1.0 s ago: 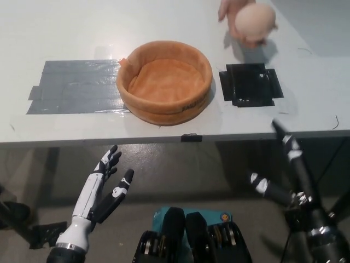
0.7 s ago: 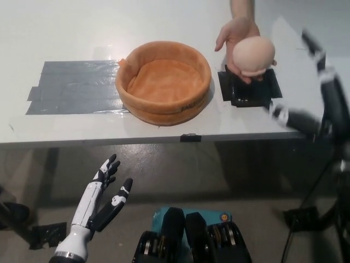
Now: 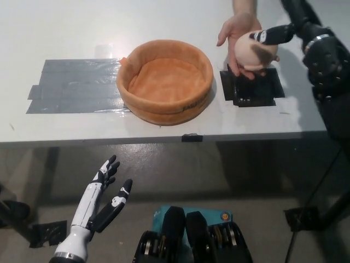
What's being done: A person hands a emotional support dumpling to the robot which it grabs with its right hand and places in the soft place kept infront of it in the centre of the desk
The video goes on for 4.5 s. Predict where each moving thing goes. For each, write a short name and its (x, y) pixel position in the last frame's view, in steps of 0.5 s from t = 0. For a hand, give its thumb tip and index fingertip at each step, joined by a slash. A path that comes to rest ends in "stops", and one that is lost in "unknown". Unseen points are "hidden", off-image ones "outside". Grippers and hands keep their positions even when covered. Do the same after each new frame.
beige plush dumpling: (255, 50) (250, 54) (255, 59) (257, 34) (254, 8) hidden (166, 58) (154, 83) (156, 85) (156, 85)
left robot hand: (130, 180)/(115, 156) (131, 180)/(116, 154) (131, 179)/(116, 153) (132, 177)/(116, 151) (132, 175)/(117, 150) (134, 176)/(119, 149) (136, 175)/(121, 147) (137, 173)/(122, 146) (138, 166)/(123, 140) (139, 156)/(124, 131)
right robot hand: (250, 36)/(271, 0) (231, 73)/(240, 19) (244, 79)/(250, 36) (243, 46)/(257, 20) (211, 13)/(224, 0) (165, 21)/(173, 11) (154, 56)/(160, 21) (145, 46)/(162, 9) (162, 20)/(201, 0) (194, 31)/(243, 0)
human hand: (218, 45)/(237, 75) (214, 43)/(228, 81) (218, 48)/(230, 86) (220, 29)/(233, 66) (219, 7)/(232, 41) outside outside outside outside outside

